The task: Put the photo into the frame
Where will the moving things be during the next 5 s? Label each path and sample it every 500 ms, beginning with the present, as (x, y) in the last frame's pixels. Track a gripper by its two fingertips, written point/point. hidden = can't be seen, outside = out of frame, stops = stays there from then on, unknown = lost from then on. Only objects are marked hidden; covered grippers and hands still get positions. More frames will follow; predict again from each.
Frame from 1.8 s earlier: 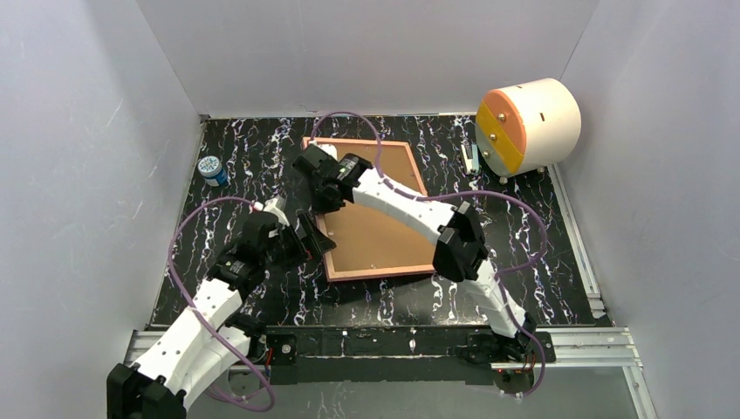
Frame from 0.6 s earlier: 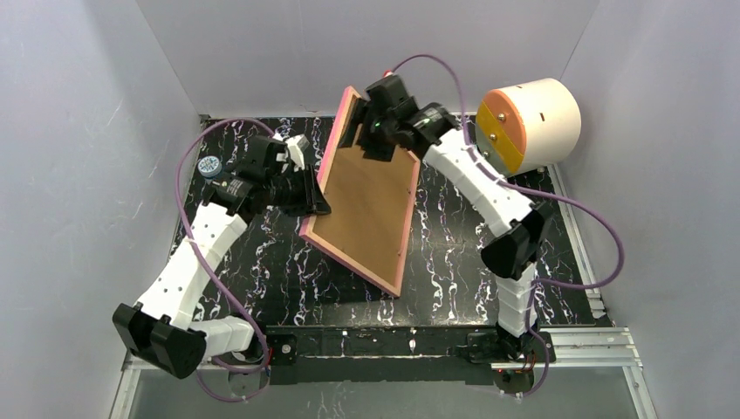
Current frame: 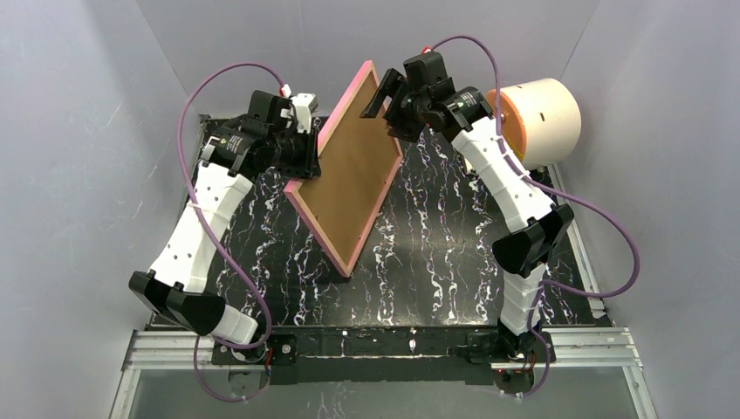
pink picture frame with photo: (350, 171) (349, 168) (365, 177) (379, 190) (392, 203) (392, 213) (383, 220) (376, 228) (377, 243) stops
robot's left gripper: (314, 170)/(319, 171) (320, 165)/(326, 167) (347, 177)/(352, 180) (347, 167)/(376, 182) (352, 159)/(386, 162) (315, 185)/(344, 174) (297, 217)/(324, 203) (295, 237)/(322, 221) (300, 272)/(330, 257) (312, 302)/(328, 297) (318, 312)/(326, 310)
robot's right gripper: (363, 113)/(390, 131) (352, 111)/(376, 131) (365, 124)/(391, 144) (390, 137)/(406, 148) (425, 167)/(433, 173) (433, 190)/(439, 195) (419, 194)/(424, 198) (419, 222)/(425, 228) (425, 241)/(438, 251) (432, 196)/(448, 206) (413, 158)/(429, 166)

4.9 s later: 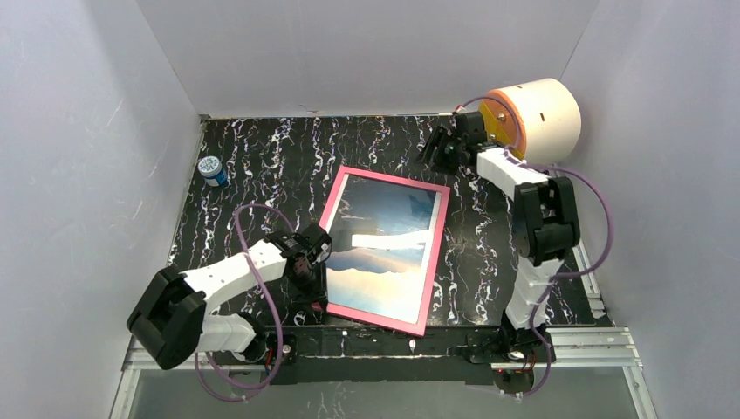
pink picture frame with photo: (377, 244) (381, 243) (382, 246) (382, 250) (381, 251) (371, 239) (363, 233) (364, 235) (369, 234) (374, 234) (376, 232)
robot's left gripper: (316, 312)/(326, 310) (315, 305)/(323, 303) (303, 277)/(311, 274) (293, 265)/(301, 261) (291, 251)/(299, 248) (294, 201)/(300, 198) (292, 185)/(305, 180) (279, 204)/(300, 194) (295, 290)/(325, 278) (308, 288)/(333, 271) (304, 262)/(328, 242)
robot's right gripper: (415, 160)/(432, 169) (409, 165)/(427, 173) (413, 177)/(432, 184) (417, 196)/(437, 202) (426, 208)/(446, 215) (426, 221)/(446, 229) (421, 215)/(441, 227) (404, 164)/(423, 175) (387, 165)/(404, 173) (380, 170)/(398, 176) (390, 183)/(406, 189)

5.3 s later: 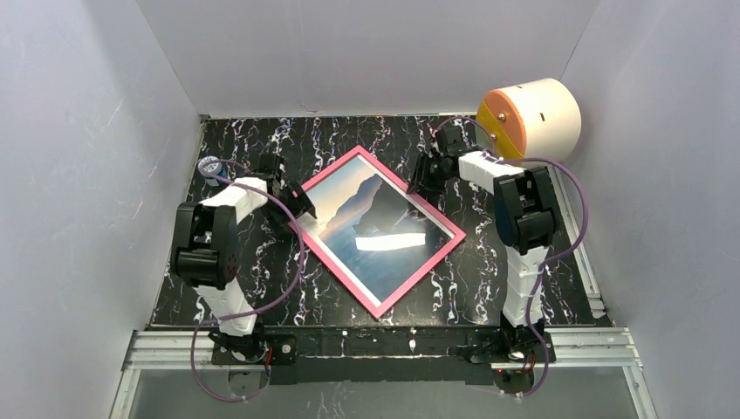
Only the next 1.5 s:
pink picture frame with photo: (375, 228) (354, 225) (344, 226) (343, 226)
robot's left gripper: (300, 231)/(317, 216) (288, 203)/(305, 189) (286, 194)/(306, 179) (261, 180)/(289, 163)
robot's right gripper: (406, 192)/(416, 195) (399, 206)/(407, 211) (393, 218)/(405, 224) (424, 164)/(447, 176)

